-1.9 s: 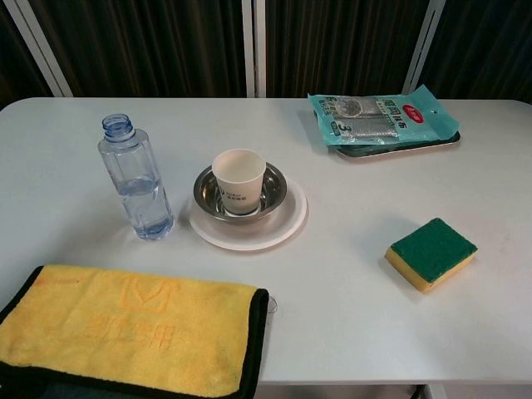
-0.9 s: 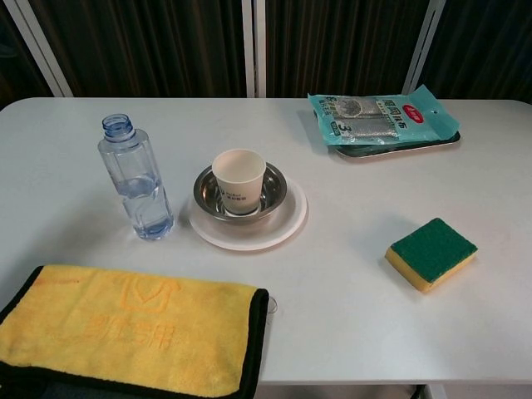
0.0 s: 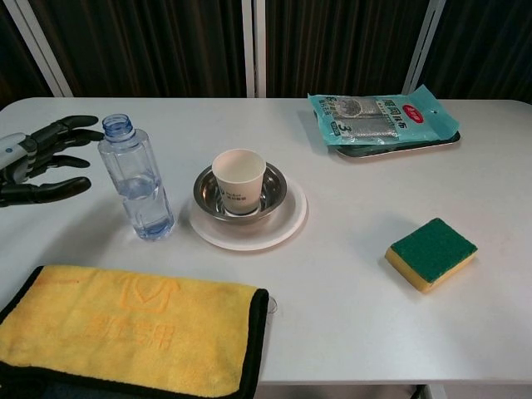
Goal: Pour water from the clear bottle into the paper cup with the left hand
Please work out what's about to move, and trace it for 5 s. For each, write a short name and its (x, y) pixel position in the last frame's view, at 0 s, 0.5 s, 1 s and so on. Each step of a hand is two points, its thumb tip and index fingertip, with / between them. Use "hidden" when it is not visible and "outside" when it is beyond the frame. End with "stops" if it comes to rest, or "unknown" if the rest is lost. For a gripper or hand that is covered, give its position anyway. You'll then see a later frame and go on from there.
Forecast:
clear plastic water bottle: (137, 179) (137, 179) (137, 179) (137, 179) (137, 179) (132, 178) (110, 163) (93, 152) (115, 140) (145, 130) (165, 126)
left robot hand: (90, 183)/(97, 120) (128, 215)/(130, 131) (155, 216)/(159, 137) (165, 202)/(174, 143) (169, 191)/(178, 164) (162, 177)/(173, 169) (143, 157)/(144, 158) (132, 153)/(127, 145) (154, 150)/(147, 122) (180, 147)/(176, 106) (194, 148)/(196, 107)

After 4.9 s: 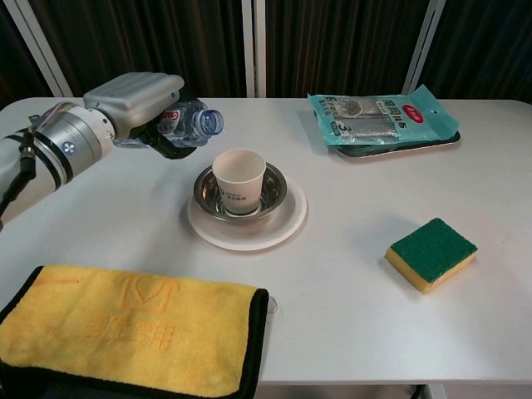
clear plastic water bottle: (165, 126) (165, 127) (171, 125) (173, 122) (172, 121) (171, 121) (173, 123) (176, 123) (165, 120) (129, 119) (96, 136)
left robot hand: (195, 148)/(196, 106) (189, 150)/(197, 107) (190, 150)/(203, 106) (191, 148)/(205, 103) (190, 147)/(205, 102) (188, 146)/(204, 102) (189, 148)/(204, 104) (198, 147)/(205, 103) (200, 130)/(193, 98) (165, 112)/(156, 100) (130, 126)/(121, 115)

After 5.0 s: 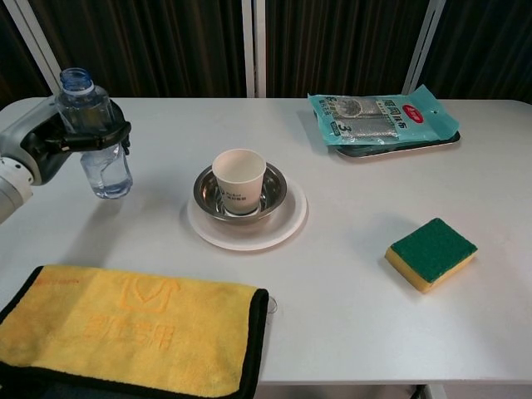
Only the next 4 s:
clear plastic water bottle: (96, 136) (96, 152) (98, 155) (98, 158) (94, 159) stops
left robot hand: (130, 126)/(121, 115) (130, 142)/(122, 131) (132, 145)/(131, 125) (132, 148)/(135, 117) (128, 151)/(117, 101) (122, 156)/(100, 96) (97, 155)/(72, 87) (20, 136)/(0, 83) outside

